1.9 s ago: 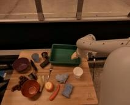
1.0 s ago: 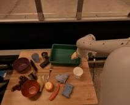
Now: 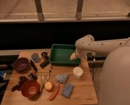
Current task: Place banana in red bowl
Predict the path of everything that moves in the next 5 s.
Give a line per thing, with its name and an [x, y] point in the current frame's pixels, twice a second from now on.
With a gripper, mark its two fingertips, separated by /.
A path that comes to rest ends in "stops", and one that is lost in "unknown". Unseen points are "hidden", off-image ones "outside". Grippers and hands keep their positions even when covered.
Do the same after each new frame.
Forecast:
robot's right gripper: [71, 60]/[84, 59] [60, 62]/[72, 59] [46, 70]/[58, 64] [45, 72]/[57, 65] [41, 73]/[52, 64] [37, 75]/[47, 66] [34, 78]/[45, 69] [36, 77]/[46, 68] [36, 76]/[46, 66] [36, 77]/[45, 67] [37, 78]/[46, 69]

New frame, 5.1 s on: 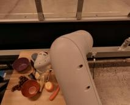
yellow banana: [41, 83] [41, 83] [41, 83] [41, 83] [42, 81] [44, 74] [44, 71] [36, 78] [31, 82] [27, 85] [25, 88]
robot's right gripper: [37, 79]/[47, 69] [37, 81]/[47, 72] [36, 83]/[44, 75] [38, 81]/[40, 78] [39, 78]/[40, 77] [43, 70]/[43, 69] [41, 66]/[42, 66] [33, 73]/[34, 72] [29, 77]/[30, 76] [27, 79]/[27, 79] [19, 85]/[20, 84]

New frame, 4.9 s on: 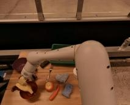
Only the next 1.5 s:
yellow banana: [25, 88] [26, 88] [27, 89] [28, 89]
robot's right gripper: [20, 84]/[21, 84] [18, 89]/[22, 83] [18, 92]/[26, 80] [19, 89]/[27, 77]

